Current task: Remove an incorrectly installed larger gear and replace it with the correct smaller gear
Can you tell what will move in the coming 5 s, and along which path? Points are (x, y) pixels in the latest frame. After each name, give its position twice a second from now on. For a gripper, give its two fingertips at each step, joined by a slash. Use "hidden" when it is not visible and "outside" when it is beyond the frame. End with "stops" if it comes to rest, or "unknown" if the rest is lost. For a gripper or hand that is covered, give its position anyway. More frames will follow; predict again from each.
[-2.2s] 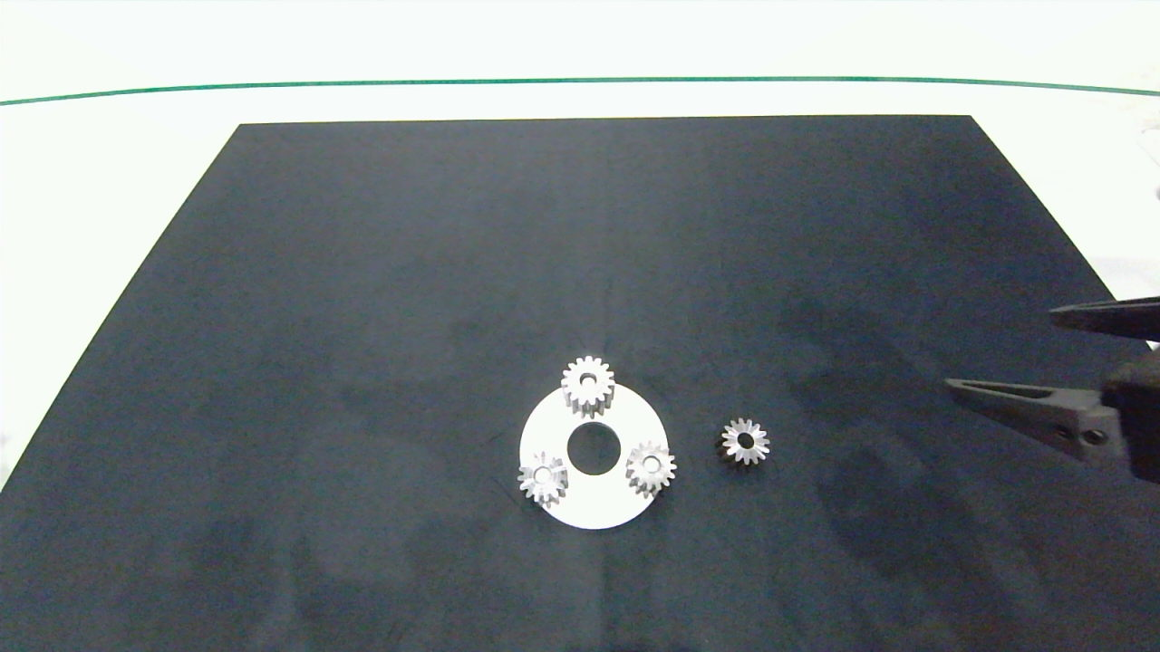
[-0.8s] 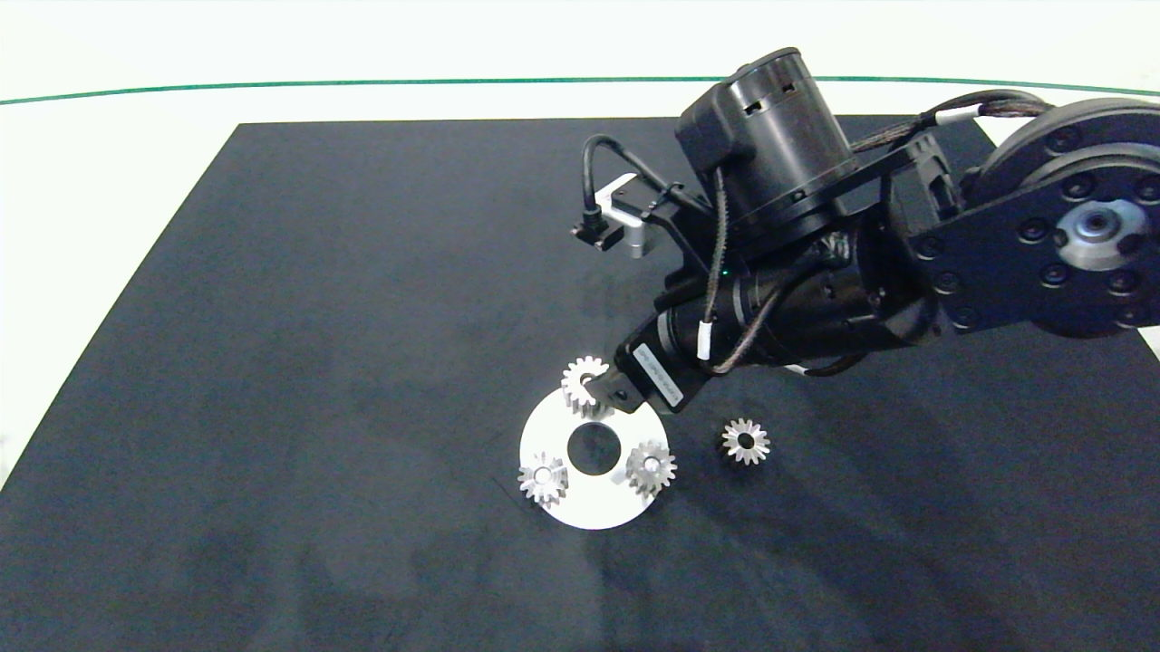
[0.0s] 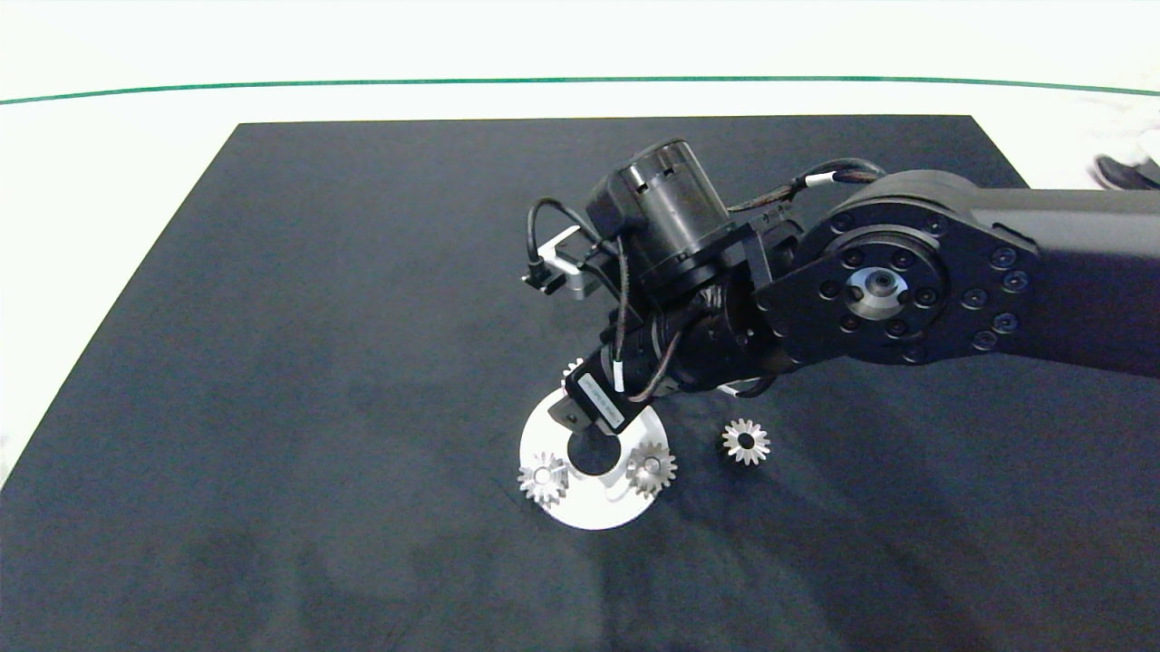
robot's right gripper: (553, 402)/(627, 335) (549, 403)/(615, 342) (559, 402)/(613, 353) (565, 397)/(608, 358) (568, 393)/(601, 366) (572, 387)/(597, 366) (566, 385)/(592, 363) (574, 372)/(600, 349) (539, 404)/(617, 329) (594, 467)/(651, 380) (603, 486)/(668, 408)

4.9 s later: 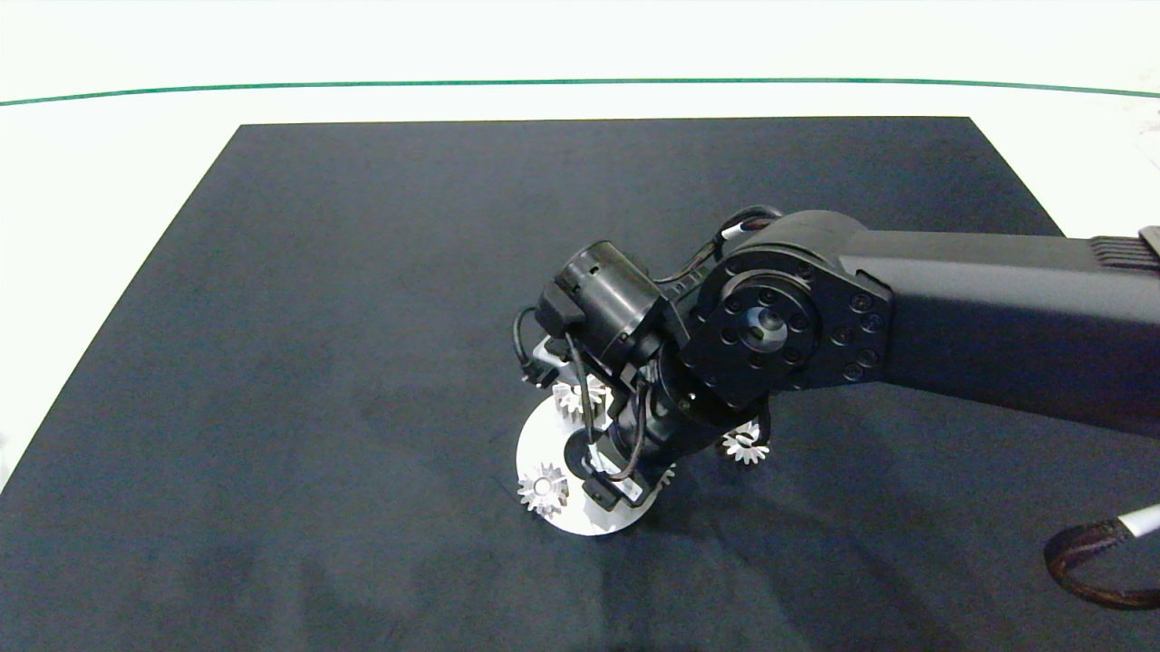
larger silver gear: (578, 393) (578, 393) (578, 393) (578, 393) hidden hidden hidden (606, 374) (595, 380) (583, 387) (576, 391)
robot's right gripper: (597, 484)/(657, 403) (564, 406)/(647, 343) (551, 416)/(634, 357) (537, 417)/(619, 361) (543, 397)/(625, 349) (544, 405)/(619, 358) (553, 405)/(615, 366) (584, 383)/(632, 355) (563, 399)/(600, 375) (570, 400)/(595, 383) (566, 390)/(587, 377)

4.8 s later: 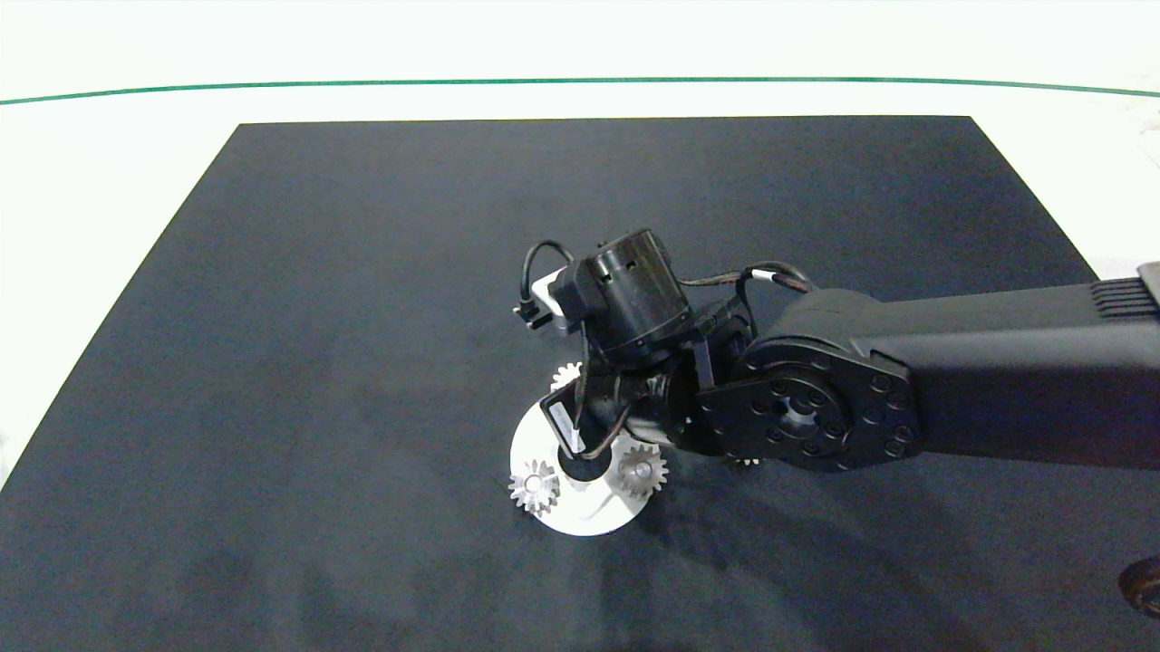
robot's right gripper: (565, 392)/(586, 379) (566, 391)/(588, 378) (567, 387)/(589, 374) (545, 406)/(626, 353) (547, 405)/(635, 347) (551, 377)/(639, 315) (540, 395)/(624, 333) (545, 410)/(626, 349) (546, 409)/(621, 355) (554, 409)/(617, 365) (559, 403)/(609, 370)

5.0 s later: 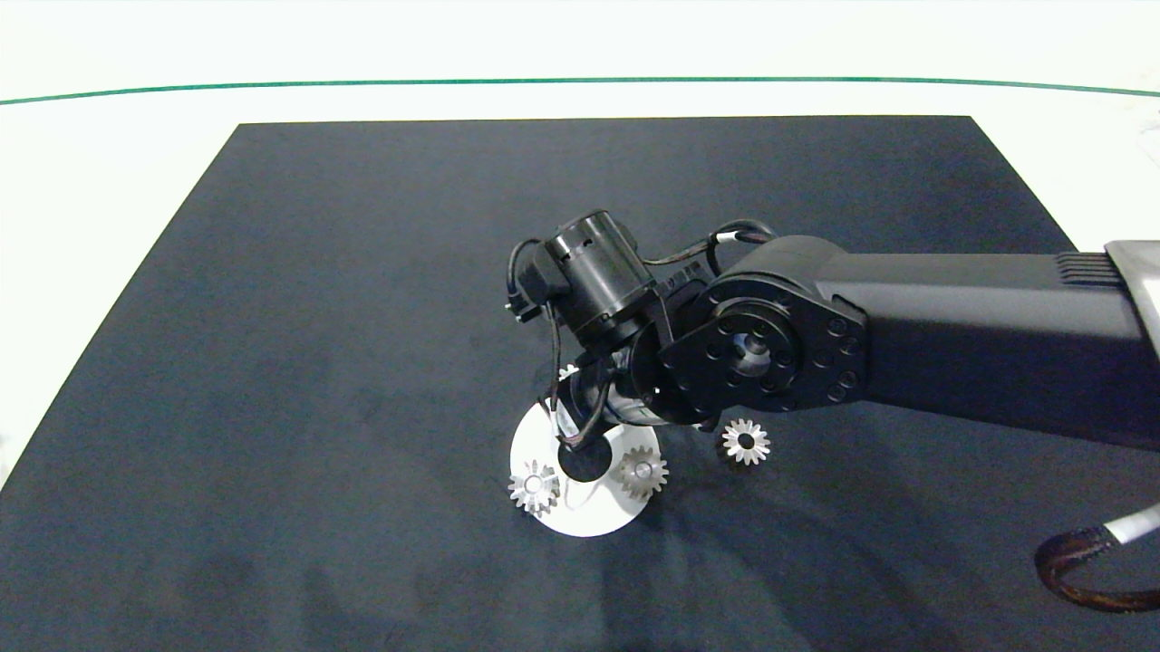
larger silver gear: (576, 391) (576, 390) (577, 391) (578, 393) (581, 395) (582, 387) (626, 389) (681, 393) (739, 375) (788, 386) (808, 397)
robot's right gripper: (559, 403)/(609, 370) (565, 402)/(601, 378) (570, 401)/(596, 384) (569, 406)/(595, 388) (569, 406)/(595, 388) (572, 398)/(599, 381) (586, 385)/(615, 368) (660, 390)/(690, 376) (717, 382)/(747, 375) (771, 390)/(802, 384) (760, 410)/(856, 391)

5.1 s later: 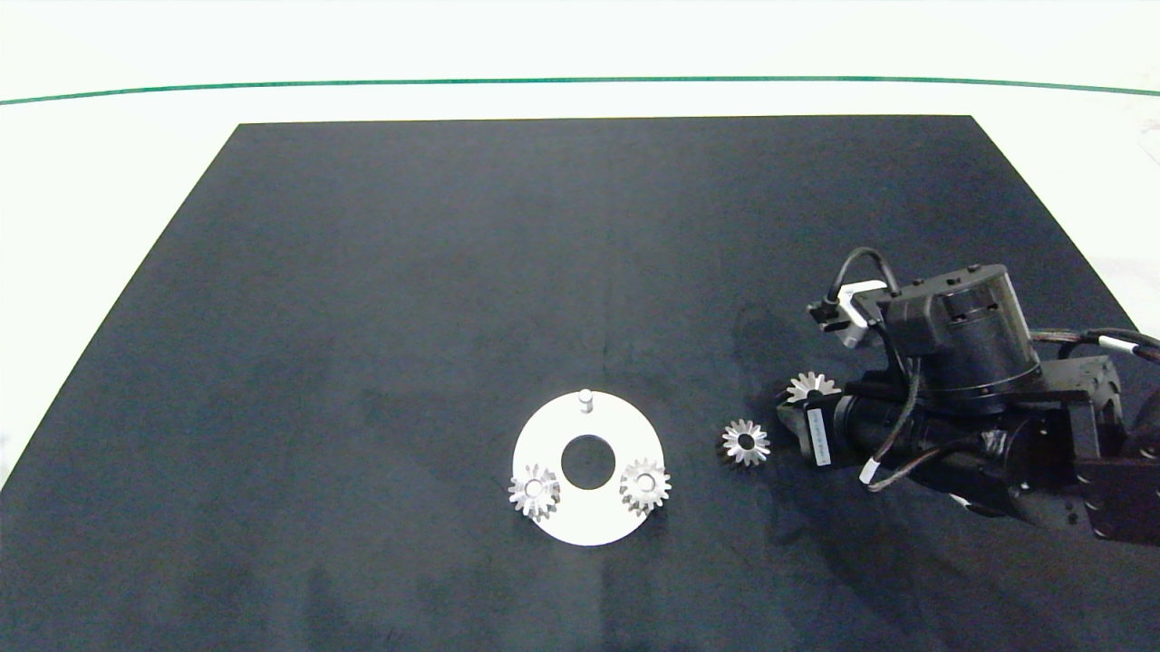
smaller silver gear: (745, 444) (745, 444) (745, 444) (745, 444) (745, 444) (745, 444) (745, 444) (748, 441) (746, 442) (728, 431) (688, 387)
robot's right gripper: (762, 410)/(858, 390) (779, 419)/(881, 390) (747, 448)/(845, 411) (716, 455)/(810, 418) (717, 459)/(794, 428) (720, 456)/(783, 431) (726, 455)/(774, 436) (734, 453)/(768, 440) (740, 450)/(760, 442) (724, 452)/(743, 443) (683, 399)/(702, 391)

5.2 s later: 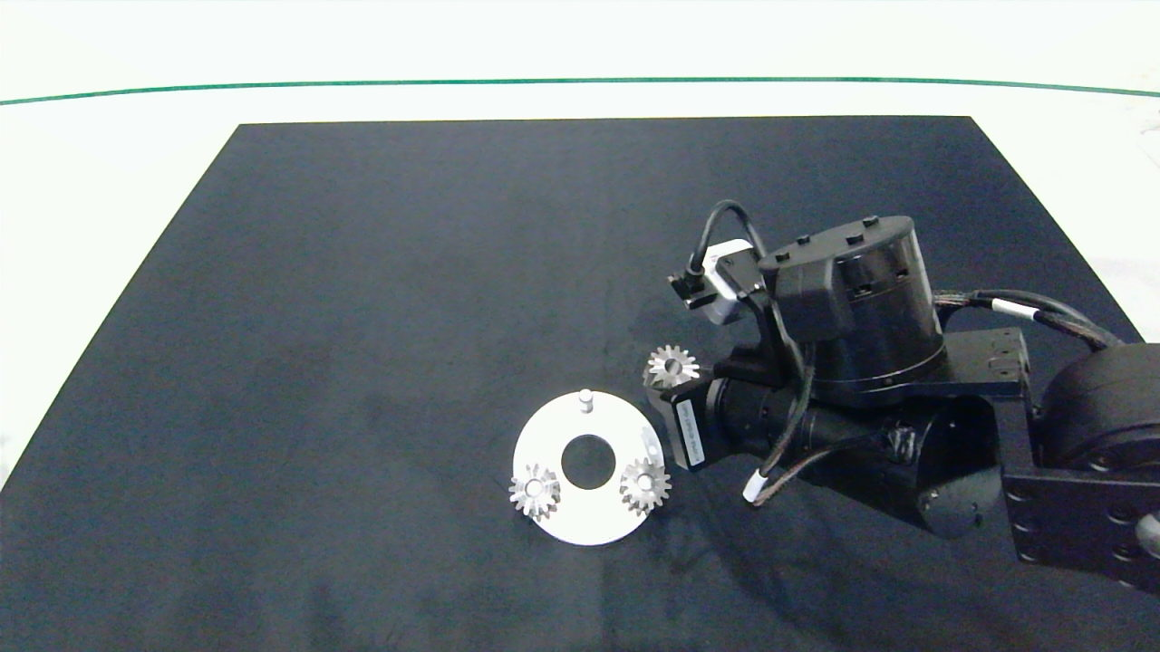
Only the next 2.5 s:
smaller silver gear: (672, 369) (627, 361) (593, 371) (584, 382) stops
robot's right gripper: (664, 381)/(683, 373) (619, 370)/(637, 362) (586, 382)/(604, 373) (578, 394)/(596, 385) stops

